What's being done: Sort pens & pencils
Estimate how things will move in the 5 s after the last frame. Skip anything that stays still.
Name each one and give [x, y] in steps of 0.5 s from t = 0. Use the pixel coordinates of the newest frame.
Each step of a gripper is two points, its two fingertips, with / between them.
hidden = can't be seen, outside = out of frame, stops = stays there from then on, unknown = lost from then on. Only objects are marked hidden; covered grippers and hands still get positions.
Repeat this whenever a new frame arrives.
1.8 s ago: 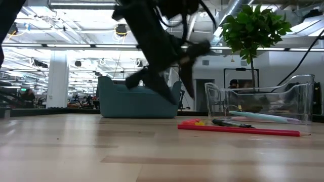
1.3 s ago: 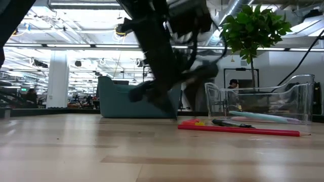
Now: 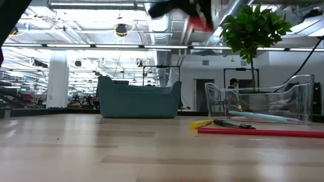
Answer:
coral red pen: [199, 23] hidden hidden hidden [210, 3] [250, 60] [262, 99] [263, 112] [263, 114] stops
robot's left gripper: [208, 35]/[209, 35] outside outside outside outside outside outside outside [279, 51]/[318, 31] [254, 80]/[277, 68] [232, 132]/[249, 133]
robot's right gripper: outside outside outside outside outside [244, 57]/[244, 58] [255, 97]/[255, 97] [265, 59]/[264, 67] [291, 15]/[287, 31] [301, 13]/[294, 30] [301, 13]/[294, 30]

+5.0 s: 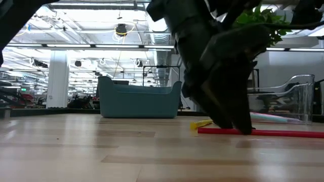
red pencil: [266, 132] [272, 126] [276, 122] hidden hidden hidden hidden hidden hidden hidden hidden
yellow pen: [202, 123] [202, 123] [202, 123] [202, 123] [202, 123] [202, 123] [202, 123] [202, 123] [202, 123] [202, 123] [203, 94]
robot's left gripper: [232, 132]/[249, 133] [222, 142]/[222, 143] [260, 66]/[261, 65] outside [155, 33]/[155, 33] [132, 84]/[132, 84] [129, 94]/[132, 94] [166, 46]/[174, 42] [191, 89]/[207, 86] [193, 126]/[209, 127] [198, 130]/[201, 130]
robot's right gripper: [301, 13]/[294, 30] [301, 13]/[294, 31] [297, 11]/[291, 29] outside/[271, 10] outside/[270, 10] outside/[273, 12] outside/[273, 13] outside/[275, 15] outside/[276, 16] [289, 0]/[283, 20] [289, 0]/[283, 20]

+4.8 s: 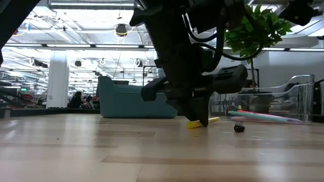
yellow pen: [203, 122] [204, 53] hidden hidden hidden hidden hidden [267, 78] [273, 103] [277, 117] [277, 117]
black pen: [239, 126] [239, 126] [239, 126] [239, 126] [239, 126] [239, 126] [239, 126] [239, 126] [239, 126] [237, 126] [224, 124]
robot's left gripper: [197, 136]/[200, 136] [209, 64]/[211, 63] outside outside outside outside [208, 10]/outside [211, 22]/[226, 10] [221, 61]/[238, 50] [227, 124]/[247, 118] [216, 129]/[218, 129]
robot's right gripper: [289, 0]/[283, 20] outside/[275, 14] outside outside outside outside [255, 58]/[255, 59] [261, 84]/[261, 84] [267, 76]/[267, 79] [283, 39]/[283, 50] [291, 36]/[291, 48]

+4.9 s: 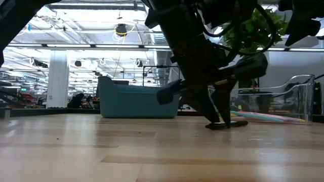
black pen: [227, 125] [212, 123] [210, 123] [209, 123] [212, 99] [223, 3] hidden hidden hidden hidden [265, 83]
robot's left gripper: [217, 129]/[225, 128] [220, 100]/[220, 100] [223, 76]/[226, 75] [214, 125]/[231, 127] [218, 122]/[219, 122] outside outside outside outside outside outside
robot's right gripper: [290, 36]/[291, 48] [288, 29]/[287, 43] [285, 9]/[282, 30] [287, 9]/[283, 30] [288, 8]/[284, 29] outside/[262, 2] outside outside outside [240, 4]/[240, 6] [251, 76]/[252, 77]

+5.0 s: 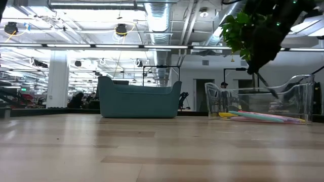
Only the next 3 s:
black pen: [265, 83] [256, 116] stops
robot's left gripper: outside outside outside [43, 6]/outside [35, 30]/[24, 16] [35, 31]/[24, 17] [37, 31]/[26, 18]
robot's right gripper: [251, 76]/[252, 77] [246, 20]/[246, 38] outside outside/[259, 24] [260, 27]/[248, 51] [260, 35]/[250, 56] [260, 35]/[250, 56]

